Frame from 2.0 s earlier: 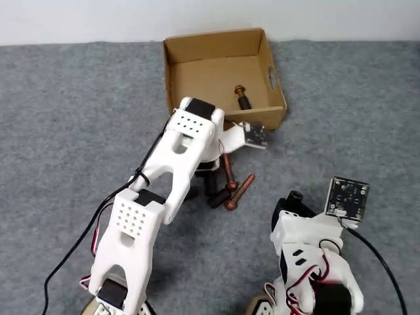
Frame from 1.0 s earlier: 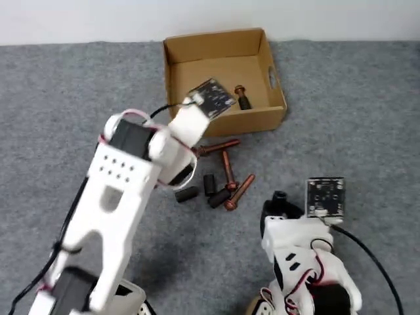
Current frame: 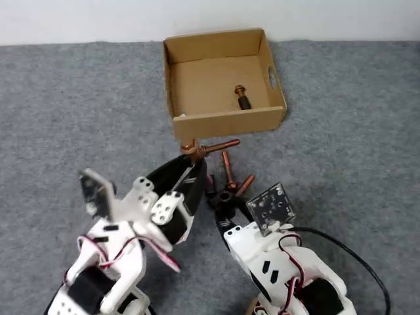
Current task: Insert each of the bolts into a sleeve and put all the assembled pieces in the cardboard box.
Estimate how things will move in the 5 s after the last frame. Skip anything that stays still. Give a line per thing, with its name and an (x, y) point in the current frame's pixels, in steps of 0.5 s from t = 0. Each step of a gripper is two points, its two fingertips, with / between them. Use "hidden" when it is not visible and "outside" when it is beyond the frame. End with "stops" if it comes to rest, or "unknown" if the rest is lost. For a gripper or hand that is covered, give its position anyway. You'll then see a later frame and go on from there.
copper bolt: (199, 164) (198, 171) (202, 182) (207, 193) (211, 196) (214, 199) (241, 188) (261, 159) (248, 113) (235, 86) (227, 98)
black sleeve: (225, 200) (216, 199) (214, 199) (215, 200) (215, 200) (215, 201) (240, 191) (260, 162) (256, 133) hidden hidden
left gripper: (188, 156)/(203, 159) (185, 166)/(201, 167) (191, 177)/(207, 179) (196, 186)/(213, 191) (189, 185)/(209, 193) (182, 183)/(205, 195) (149, 178)/(158, 180) (138, 191)/(145, 191) (131, 197)/(138, 197) (125, 196)/(132, 196) (125, 196)/(132, 196)
right gripper: (217, 205)/(234, 197) (209, 204)/(224, 192) (208, 203)/(221, 189) (208, 203)/(220, 187) (207, 204)/(220, 187) (206, 205)/(220, 188) (232, 189)/(249, 175) (249, 157)/(268, 155) (237, 109)/(256, 108) (226, 86)/(242, 85) (222, 105)/(236, 101)

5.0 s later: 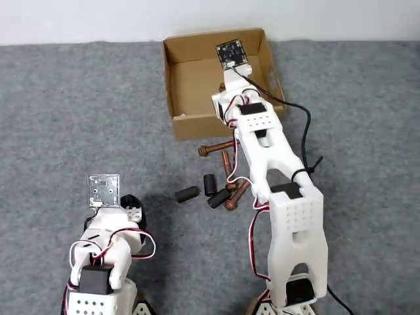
black sleeve: (210, 185) (210, 185) (210, 185) (210, 185) (210, 185) (207, 181) (201, 163) hidden hidden hidden (322, 208)
left gripper: (125, 196)/(132, 196) (124, 196)/(131, 196) (117, 196)/(123, 196) (117, 196)/(123, 196) (117, 196)/(123, 196) (117, 196)/(123, 196) (117, 196)/(123, 196) (117, 196)/(123, 196) (117, 196)/(123, 196) (128, 188)/(134, 187) (139, 179)/(145, 178)
right gripper: (222, 105)/(236, 101) (218, 92)/(237, 88) (194, 108)/(213, 103) (196, 141)/(215, 136) (197, 174)/(216, 169) (200, 184)/(214, 180) (193, 166)/(208, 162) (238, 177)/(253, 176) (293, 201)/(307, 205) (301, 202)/(317, 209) (309, 203)/(326, 213)

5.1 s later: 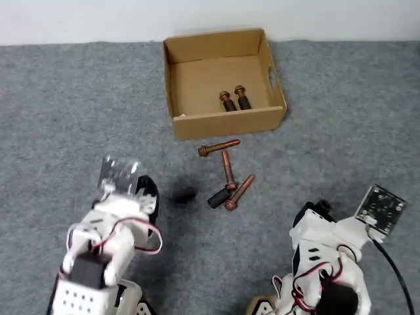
copper bolt: (228, 171) (228, 171) (228, 171) (228, 171) (221, 170) (198, 170) (165, 171) (151, 173) (151, 175) stops
black sleeve: (219, 198) (219, 198) (219, 198) (219, 198) (214, 201) (211, 203) stops
left gripper: (141, 177)/(148, 177) (204, 177)/(216, 180) (217, 169)/(235, 169) (217, 174)/(234, 174) (217, 174)/(225, 174) (192, 173)/(199, 171) (157, 172)/(162, 167) (146, 171)/(148, 169) (149, 169)/(151, 175) (152, 167)/(153, 181) (156, 168)/(158, 182)

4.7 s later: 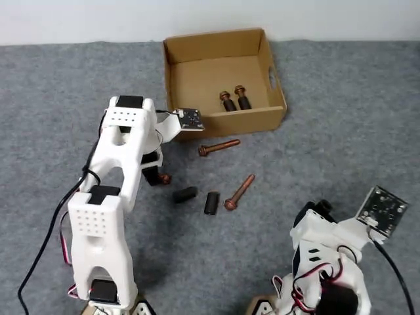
copper bolt: (151, 178) (153, 177) (155, 178) hidden hidden hidden hidden (183, 177) (192, 179) (201, 194) (212, 205)
black sleeve: (322, 208) (322, 209) (322, 209) (317, 208) (305, 207) (277, 208) (249, 208) (226, 207) (211, 201) (211, 202) (212, 206)
left gripper: (153, 167)/(154, 184) (159, 169)/(160, 182) (164, 171)/(166, 180) (170, 170)/(174, 177) (175, 167)/(183, 172) (172, 166)/(183, 170) (169, 165)/(183, 167) (170, 165)/(186, 167) (176, 169)/(193, 169) (189, 184)/(205, 187) (198, 190)/(219, 205)
right gripper: (310, 203)/(328, 214) (310, 204)/(328, 215) (310, 205)/(328, 215) (306, 204)/(324, 214) (294, 204)/(312, 211) (267, 207)/(284, 209) (239, 210)/(256, 207) (217, 210)/(233, 202) (203, 206)/(218, 194) stops

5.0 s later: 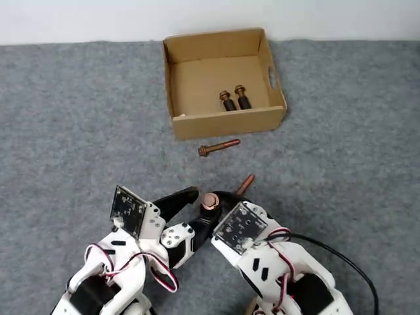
copper bolt: (212, 205) (229, 196) (265, 183) (254, 124) (239, 85) (223, 89) hidden hidden hidden (211, 112) (211, 112)
black sleeve: (212, 206) (229, 199) (264, 190) hidden hidden hidden hidden hidden hidden hidden hidden
left gripper: (198, 190)/(219, 205) (178, 190)/(204, 201) (143, 185)/(149, 185) (128, 188)/(135, 187) (122, 189)/(128, 188) (122, 189)/(128, 188) (118, 188)/(123, 187) (110, 186)/(116, 186) stops
right gripper: (205, 207)/(219, 192) (219, 196)/(236, 182) (253, 179)/(274, 179) (242, 124)/(261, 123) (229, 89)/(246, 86) (217, 97)/(232, 93) (210, 116)/(225, 112) (204, 131)/(221, 127) (200, 154)/(219, 150) (197, 184)/(219, 179) (199, 200)/(218, 195)

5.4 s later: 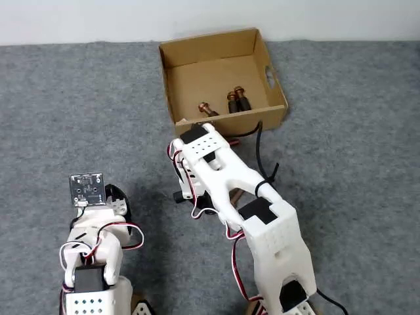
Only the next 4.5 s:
black sleeve: (210, 203) (207, 189) (248, 177) hidden (307, 212) (313, 211) (318, 211) stops
copper bolt: (240, 192) hidden (240, 192) (240, 192) (240, 192) (240, 192) (240, 192) (233, 188) (222, 182) (211, 176)
left gripper: (107, 186)/(113, 185) (108, 186)/(114, 185) (112, 186)/(117, 185) (114, 188)/(120, 187) (140, 183)/(147, 183) (180, 184)/(191, 187) (219, 184)/(234, 191) (229, 184)/(244, 190) (219, 183)/(232, 185) (209, 182)/(219, 179)
right gripper: (202, 205)/(217, 201) (199, 190)/(214, 186) (241, 174)/(257, 175) (295, 198)/(310, 203) (295, 207)/(314, 217) (301, 206)/(319, 217) (307, 205)/(325, 217) stops

